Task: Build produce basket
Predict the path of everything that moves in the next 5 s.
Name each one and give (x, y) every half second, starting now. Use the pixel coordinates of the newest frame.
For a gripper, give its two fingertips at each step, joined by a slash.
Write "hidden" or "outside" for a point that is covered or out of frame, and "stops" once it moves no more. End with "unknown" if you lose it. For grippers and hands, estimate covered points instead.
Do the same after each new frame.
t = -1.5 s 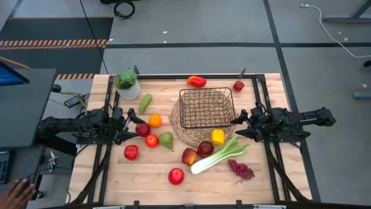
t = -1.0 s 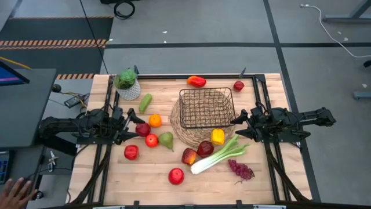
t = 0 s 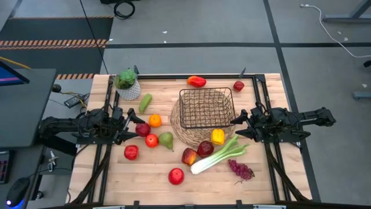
robot's left gripper: (145, 122)/(139, 134) (145, 122)/(139, 134) (135, 115)/(129, 129) (136, 107)/(132, 121) (135, 105)/(132, 119) (132, 98)/(134, 112) (124, 93)/(128, 108) stops
robot's right gripper: (235, 132)/(230, 122) (235, 132)/(230, 122) (244, 103)/(242, 94) (244, 108)/(243, 96) (245, 102)/(247, 91) (240, 86)/(250, 81) (234, 88)/(244, 85) (232, 83)/(243, 79) (234, 80)/(243, 74) (235, 85)/(244, 79) (234, 85)/(244, 79)

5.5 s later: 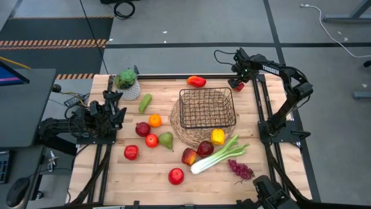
robot's right gripper: (233, 86)/(243, 81) (232, 85)/(244, 82) (232, 85)/(243, 82) (232, 86)/(244, 84) (232, 85)/(244, 84) (231, 87)/(243, 85) (228, 92)/(239, 89) (229, 91)/(239, 85) (227, 90)/(235, 82) stops

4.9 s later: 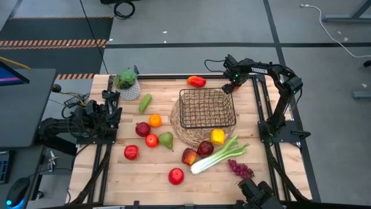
small red-yellow apple: (234, 86) (223, 95) (213, 103) (205, 110) hidden hidden hidden (198, 109) (193, 99) (185, 90) (185, 90)
robot's left gripper: (120, 92)/(121, 107) (120, 92)/(121, 107) (120, 92)/(121, 107) (120, 93)/(122, 107) (131, 93)/(134, 107) (125, 83)/(130, 95) (112, 77)/(122, 89) stops
robot's right gripper: (229, 91)/(236, 86) (223, 76)/(231, 71) (208, 91)/(211, 84) (206, 118)/(202, 106) (208, 113)/(202, 103) (209, 106)/(199, 100) (202, 115)/(195, 105) (199, 121)/(194, 110) (190, 103)/(195, 98) (179, 91)/(185, 92) (179, 90)/(185, 91)

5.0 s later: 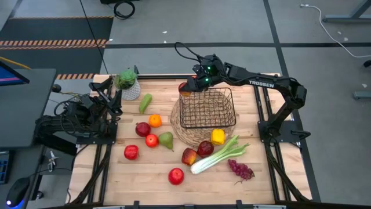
small red-yellow apple: (185, 90) (187, 93) (198, 100) (211, 103) (212, 105) (213, 107) (216, 111) (216, 109) (217, 107) (216, 105) hidden
robot's right gripper: (179, 90)/(185, 91) (184, 99)/(185, 92) (196, 107)/(197, 99) (210, 109)/(213, 99) (213, 114)/(213, 102) (212, 112)/(212, 100) (215, 116)/(215, 104) (216, 114)/(216, 103) (218, 112)/(219, 101) (220, 110)/(222, 96) (205, 110)/(208, 96)

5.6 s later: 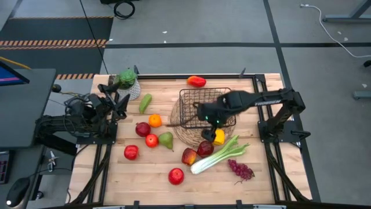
large bright red apple: (176, 176) (176, 176) (176, 176) (176, 176) (176, 176) (176, 176) (176, 170) (175, 162) (174, 154) (178, 130) (184, 110)
robot's left gripper: (122, 82)/(130, 94) (136, 96)/(138, 108) (138, 105)/(140, 119) (138, 109)/(140, 121) stops
robot's right gripper: (205, 137)/(212, 123) (215, 149)/(225, 135) (199, 163)/(205, 148) (189, 172)/(189, 155) (177, 188)/(171, 171) (175, 186)/(169, 170) (177, 184)/(171, 169) (176, 179)/(171, 165) (172, 166)/(168, 150) (172, 138)/(171, 122) (180, 112)/(182, 97)

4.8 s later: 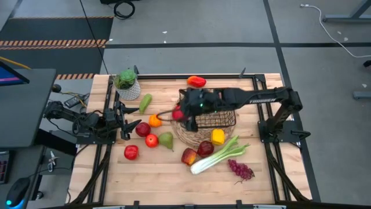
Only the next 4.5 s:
large bright red apple: (180, 114) (189, 104) (198, 94) (204, 89) (208, 93) (212, 96) (216, 96) (219, 94) (211, 97) (195, 101)
robot's right gripper: (177, 121)/(177, 105) (185, 99)/(192, 88) (195, 90)/(205, 83) (194, 87)/(205, 82) (196, 94)/(206, 87) (204, 103)/(208, 91) (213, 106)/(209, 92) (220, 91)/(209, 83) (212, 103)/(204, 91) (190, 107)/(190, 99)

